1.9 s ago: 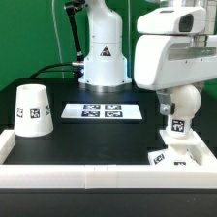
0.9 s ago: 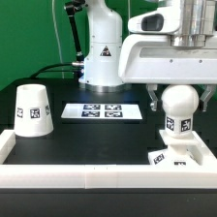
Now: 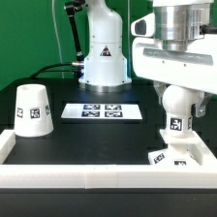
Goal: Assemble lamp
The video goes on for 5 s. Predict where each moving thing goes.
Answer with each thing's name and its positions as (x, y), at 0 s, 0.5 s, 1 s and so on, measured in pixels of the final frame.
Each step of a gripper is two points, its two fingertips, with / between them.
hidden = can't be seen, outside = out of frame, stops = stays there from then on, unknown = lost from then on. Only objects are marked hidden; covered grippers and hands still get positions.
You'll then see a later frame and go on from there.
gripper: (168, 107)/(195, 114) (168, 106)/(201, 114) (167, 103)/(210, 105) (163, 109)/(204, 105) (166, 113)/(197, 105) (173, 113)/(186, 105) (183, 114)/(180, 105) (181, 114)/(177, 106) (173, 113)/(182, 107) (167, 112)/(189, 108) (164, 111)/(193, 109)

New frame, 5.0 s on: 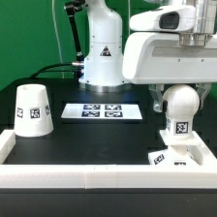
gripper: (164, 111)/(193, 109) (159, 109)/(195, 111) (161, 108)/(196, 112) (167, 107)/(196, 113) (176, 105)/(194, 114) (182, 105)/(193, 114) (182, 98)/(203, 107) (188, 92)/(215, 101) (188, 93)/(215, 102) (170, 96)/(203, 103) (117, 97)/(150, 100)

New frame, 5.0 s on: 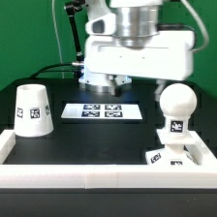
gripper: (117, 97)/(150, 100) (112, 97)/(145, 101) (95, 96)/(130, 98) (70, 94)/(104, 94) (69, 94)/(103, 94) (41, 83)/(75, 83) (31, 81)/(64, 81) (31, 85)/(63, 85) (32, 91)/(64, 92) (32, 92)/(64, 93) (32, 95)/(64, 95)

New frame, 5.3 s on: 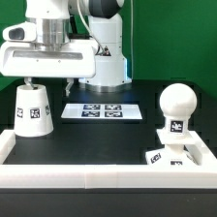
white lamp shade: (34, 111) (34, 108) (46, 100) (58, 92) (67, 86) (86, 78) (114, 66) (130, 56) (151, 50) (170, 61) (177, 84)
gripper: (35, 96)/(62, 96) (45, 97)/(52, 97) (48, 97)/(49, 97) (72, 80)/(74, 80) (86, 70)/(88, 70) (98, 64)/(100, 63) (139, 44)/(141, 43) (143, 41)/(145, 41) (169, 28)/(172, 28) (192, 40)/(195, 39) (199, 66)/(201, 66)

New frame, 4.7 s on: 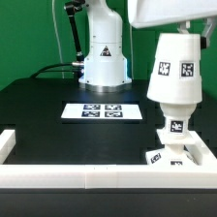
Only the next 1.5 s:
white lamp shade: (177, 70) (178, 94) (165, 103) (151, 111)
white lamp base: (173, 153) (171, 154) (160, 153) (148, 152)
gripper: (196, 51)/(198, 50) (197, 75)/(200, 74) (190, 85)/(193, 85) (169, 84)/(203, 80)

